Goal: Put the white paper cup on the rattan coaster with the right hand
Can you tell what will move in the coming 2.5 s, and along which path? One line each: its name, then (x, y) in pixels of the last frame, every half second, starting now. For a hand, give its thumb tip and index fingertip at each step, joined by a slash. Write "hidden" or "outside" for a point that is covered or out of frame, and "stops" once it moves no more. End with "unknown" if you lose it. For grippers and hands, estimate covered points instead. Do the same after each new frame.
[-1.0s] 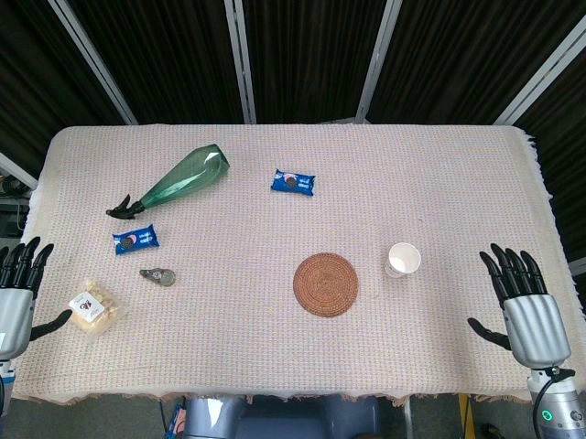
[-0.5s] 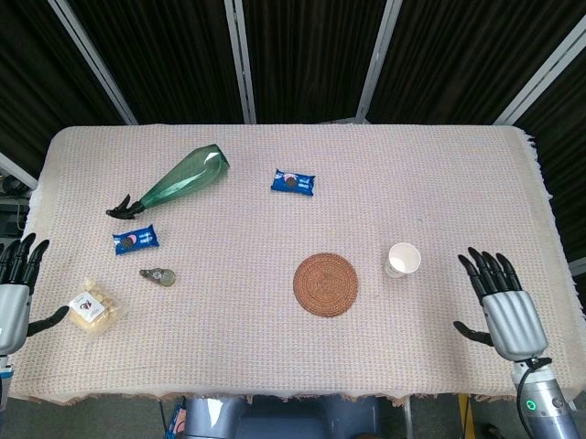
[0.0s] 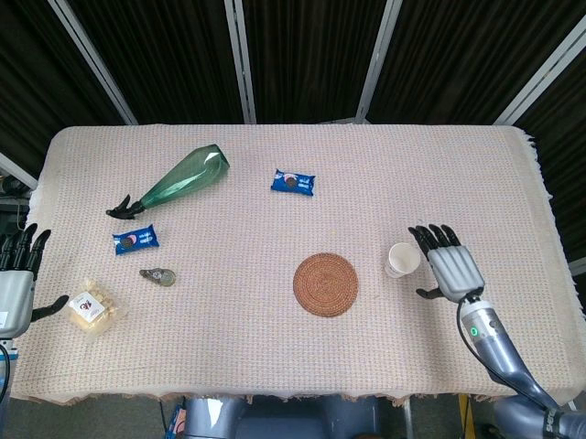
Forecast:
white paper cup: (402, 260) (402, 260) (391, 262) (348, 269) (329, 278) (329, 276)
right robot hand: (417, 291)/(409, 229) (406, 282)/(397, 226) (392, 274)/(386, 242) (353, 281)/(341, 248) (339, 291)/(325, 256) (360, 302)/(340, 245)

